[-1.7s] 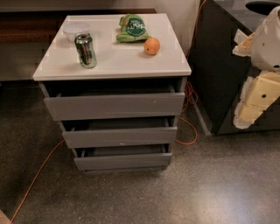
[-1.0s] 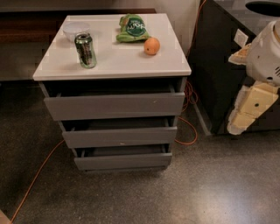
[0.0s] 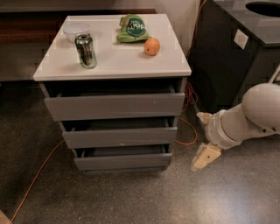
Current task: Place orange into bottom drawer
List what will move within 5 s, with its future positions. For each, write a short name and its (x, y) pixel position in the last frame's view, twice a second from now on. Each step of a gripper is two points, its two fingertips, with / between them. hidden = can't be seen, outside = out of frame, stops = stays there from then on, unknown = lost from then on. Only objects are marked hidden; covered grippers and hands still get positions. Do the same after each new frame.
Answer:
robot gripper: (198, 115)/(194, 168) (189, 122)/(184, 171) (184, 127)/(179, 172) (177, 132)/(173, 175) (163, 141)/(158, 182) (153, 145)/(149, 184) (146, 147)/(143, 184) (142, 149)/(142, 183) (143, 151)/(142, 182) stops

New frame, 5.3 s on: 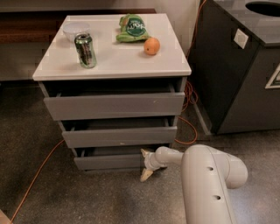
gray drawer: (123, 155) (123, 155) (123, 155) (123, 155) (123, 156) (123, 157) (123, 159) (123, 161) (123, 163) (123, 164) (122, 166)
robot gripper: (142, 150)/(142, 180) (142, 147)/(142, 175) (140, 149)/(140, 169) (140, 151)/(140, 167) (140, 152)/(140, 165) (140, 155)/(140, 165) (140, 159)/(140, 170) (141, 162)/(140, 173) (141, 165)/(140, 176) (141, 168)/(140, 179) (141, 171)/(140, 182)

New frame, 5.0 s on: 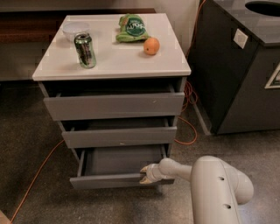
gray drawer: (122, 166) (122, 168) (122, 169) (122, 171) (122, 172) (122, 173) (122, 173) (122, 175) (122, 176) stops
robot gripper: (141, 171)/(140, 182) (141, 174)/(140, 186) (141, 177)/(140, 189) (140, 179)/(139, 191) (140, 182)/(139, 194) (140, 183)/(138, 195) (140, 183)/(138, 196) (140, 186)/(139, 199) (140, 189)/(139, 202) (140, 191)/(139, 203) (140, 188)/(138, 207)

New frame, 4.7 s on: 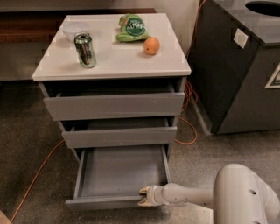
robot gripper: (140, 192)/(139, 204) (141, 187)/(138, 209) (141, 181)/(138, 214) (141, 174)/(137, 213) (137, 162)/(135, 202) (133, 154)/(133, 196) (132, 145)/(133, 188) (132, 138)/(134, 181) (135, 134)/(134, 177) (140, 127)/(137, 172) (149, 114)/(145, 163)

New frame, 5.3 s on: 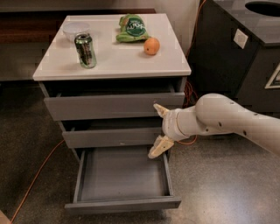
robot gripper: (155, 105)/(150, 157) (167, 88)/(159, 140) (179, 71)/(169, 123) (178, 65)/(165, 110) (177, 58)/(161, 98) (175, 50)/(157, 84) (171, 40)/(150, 67) (167, 37)/(149, 60) (161, 36)/(145, 56) (157, 36)/(143, 52) (156, 35)/(146, 48)

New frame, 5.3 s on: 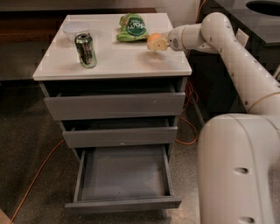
orange: (156, 42) (168, 29) (166, 46) (155, 76) (146, 99) (145, 116) (146, 127) (146, 125) (147, 133) (147, 145) (148, 157)
robot gripper: (156, 35)/(148, 46) (168, 22)/(159, 36) (166, 38)/(156, 53) (155, 68)/(147, 84) (146, 92)/(140, 107) (145, 109)/(140, 124) (146, 119)/(140, 135) (146, 117)/(140, 133) (147, 125)/(141, 141) (147, 138)/(143, 153) (148, 151)/(144, 165)

